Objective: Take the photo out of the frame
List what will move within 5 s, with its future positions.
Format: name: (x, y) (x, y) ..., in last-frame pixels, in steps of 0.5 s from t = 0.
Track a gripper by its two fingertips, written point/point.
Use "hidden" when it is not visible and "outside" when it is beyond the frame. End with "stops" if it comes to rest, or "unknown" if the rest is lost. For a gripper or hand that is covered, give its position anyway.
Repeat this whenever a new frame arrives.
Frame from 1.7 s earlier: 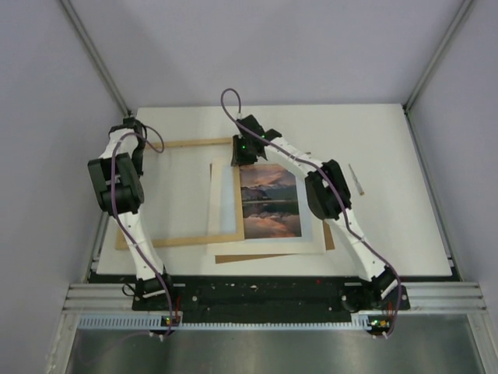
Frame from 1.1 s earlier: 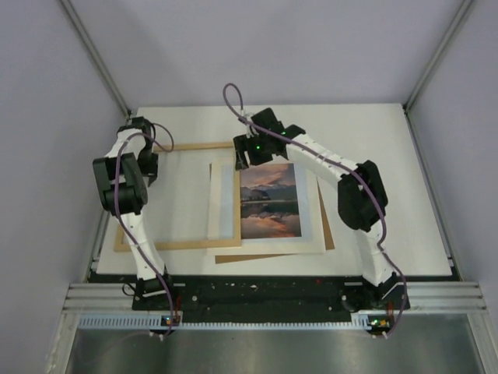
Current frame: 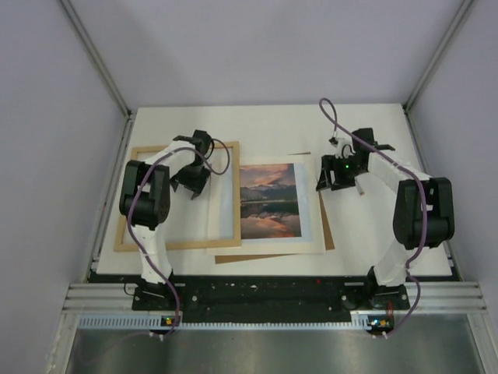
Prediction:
light wooden picture frame: (181, 196) (183, 197) (184, 197) (183, 198) (183, 199) (184, 199) (186, 199) (190, 198) (193, 197) (191, 198) (185, 199)
cream mat with clear sheet: (265, 205) (268, 205) (269, 206) (268, 207) (268, 207) (270, 207) (273, 207) (278, 207) (283, 207) (287, 207) (289, 208)
landscape photo with white border: (269, 201) (272, 201) (273, 202) (272, 203) (271, 204) (274, 203) (277, 203) (282, 202) (287, 202) (291, 202) (293, 203)
brown backing board: (270, 207) (272, 207) (274, 207) (272, 209) (271, 210) (274, 209) (278, 208) (283, 208) (288, 207) (291, 208) (294, 208)
robot's left gripper: (177, 191)/(192, 198) (191, 195)/(206, 202) (200, 200)/(215, 204) (204, 201)/(219, 204) (213, 203)/(228, 205) (215, 204)/(229, 205) (217, 202)/(233, 202) (221, 200)/(237, 199) (229, 197)/(243, 193) (232, 197)/(246, 192) (235, 197)/(248, 191)
robot's right gripper: (318, 189)/(331, 189) (318, 197)/(328, 201) (319, 199)/(328, 204) (317, 200)/(324, 207) (318, 197)/(324, 203) (321, 197)/(324, 200) (330, 194)/(338, 197) (300, 184)/(309, 183) (267, 187)/(271, 189) (253, 195)/(255, 195) (238, 204)/(239, 205)

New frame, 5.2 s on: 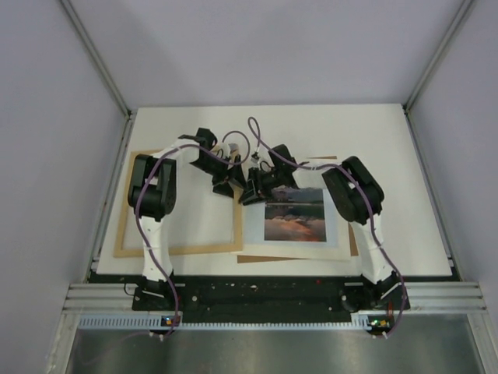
robot's left gripper: (236, 197)/(248, 190) (225, 189)/(242, 188) (224, 187)/(240, 190) (225, 187)/(236, 190) (227, 188)/(235, 191) (227, 188)/(234, 191) (227, 188)/(239, 193) (230, 185)/(246, 190) (238, 186)/(253, 192) (252, 198)/(267, 205) (255, 202)/(269, 209)
robot's right gripper: (239, 202)/(244, 204) (263, 201)/(271, 200) (275, 207)/(283, 204) (282, 205)/(290, 202) (288, 203)/(297, 200) (292, 201)/(301, 198) (300, 202)/(311, 198) (326, 193)/(338, 192) (337, 195)/(349, 196) (339, 192)/(352, 193) (343, 187)/(350, 190)

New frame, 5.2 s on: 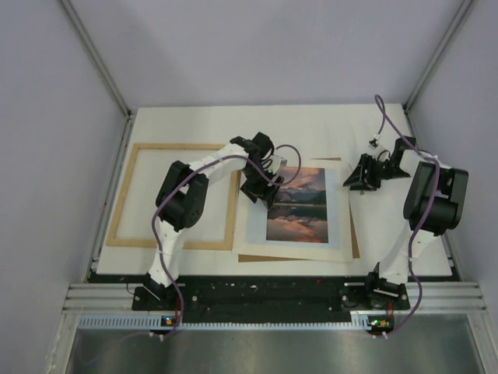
cream mat with clear sheet: (293, 209) (293, 209) (293, 207) (293, 207) (293, 206) (293, 205) (297, 200) (308, 183) (313, 174) stops
robot's left gripper: (256, 203)/(271, 210) (258, 203)/(272, 210) (259, 204)/(273, 211) (259, 204)/(273, 211) (259, 204)/(273, 211) (260, 205)/(275, 212) (260, 202)/(274, 210) (238, 160)/(253, 166) (247, 163)/(259, 168) (254, 144)/(261, 145) (259, 148)/(263, 146)
robot's right gripper: (344, 185)/(350, 188) (342, 184)/(348, 189) (342, 183)/(346, 186) (343, 181)/(345, 184) (342, 179)/(343, 182) (337, 184)/(337, 185) (341, 175)/(341, 175) (349, 152)/(349, 152) (350, 143)/(350, 143) (349, 150)/(349, 150) (349, 151)/(349, 151)

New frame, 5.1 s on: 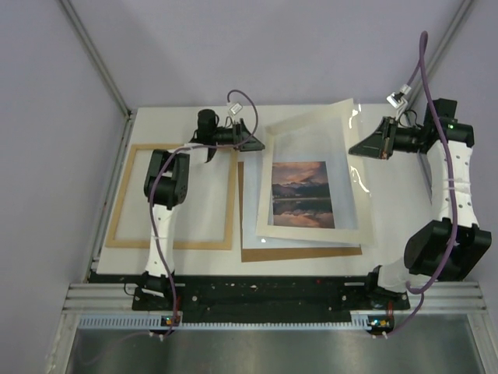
cream mat with clear sheet: (314, 177) (314, 177) (314, 176) (314, 160) (299, 160) (256, 168) (210, 183) (188, 191) (181, 196) stops
robot's left gripper: (262, 149)/(265, 147) (274, 158)/(273, 154) (270, 156)/(270, 156) (269, 132)/(269, 132) (257, 135)/(257, 135) (214, 140)/(214, 140) (172, 154)/(172, 154) (142, 161)/(142, 161) (136, 166)/(141, 166) (122, 167)/(147, 166) (130, 146)/(156, 149)
robot's right gripper: (349, 151)/(349, 151) (349, 151)/(349, 151) (352, 150)/(352, 150) (359, 141)/(359, 141) (343, 134)/(343, 134) (290, 140)/(290, 140) (241, 156)/(241, 156) (224, 170)/(225, 170) (218, 176)/(224, 176) (217, 174)/(233, 173) (251, 157)/(270, 153)

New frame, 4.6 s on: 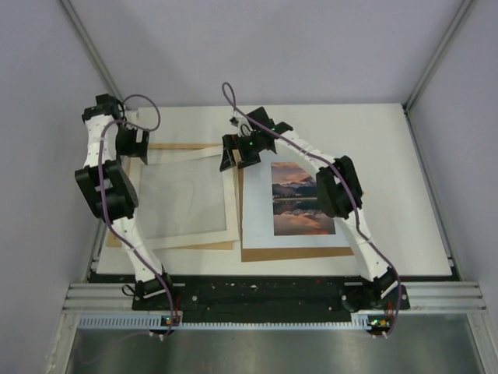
robot's left gripper: (121, 164)/(146, 163) (151, 139)/(176, 145) (246, 148)/(265, 161) (270, 179)/(286, 190) (272, 187)/(288, 196) stops
robot's right gripper: (220, 171)/(238, 168) (279, 146)/(298, 145) (327, 147)/(344, 153) (329, 145)/(346, 150) (329, 150)/(342, 154) (337, 147)/(346, 152) (339, 149)/(350, 155) (343, 152)/(356, 157) (338, 155)/(347, 160) (339, 155)/(346, 159) (336, 164)/(341, 167)

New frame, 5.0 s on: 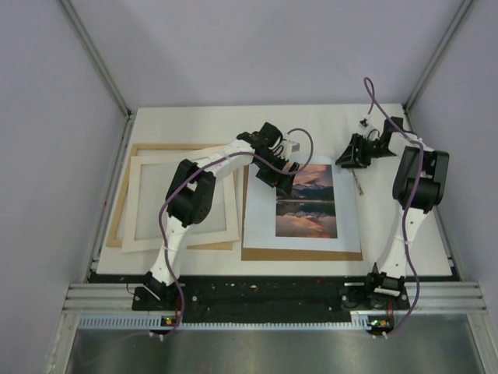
landscape photo with white border: (303, 202) (303, 201) (304, 201) (305, 200) (306, 199) (312, 192) (324, 178) (328, 188) (337, 183) stops
robot's left gripper: (274, 187)/(291, 196) (276, 187)/(292, 195) (276, 188)/(292, 196) (276, 188)/(292, 196) (276, 188)/(292, 196) (268, 176)/(284, 184) (258, 163)/(274, 172) (257, 169)/(273, 177) (257, 181)/(273, 187) (241, 140)/(260, 154) (157, 128)/(188, 136)
robot's right gripper: (335, 164)/(341, 167) (335, 161)/(343, 164) (340, 154)/(348, 156) (340, 160)/(343, 161) (341, 160)/(342, 160) (349, 132)/(349, 132) (369, 136)/(369, 136) (375, 147)/(375, 147) (369, 146)/(385, 141) (389, 127)/(420, 121) (416, 138)/(460, 136)

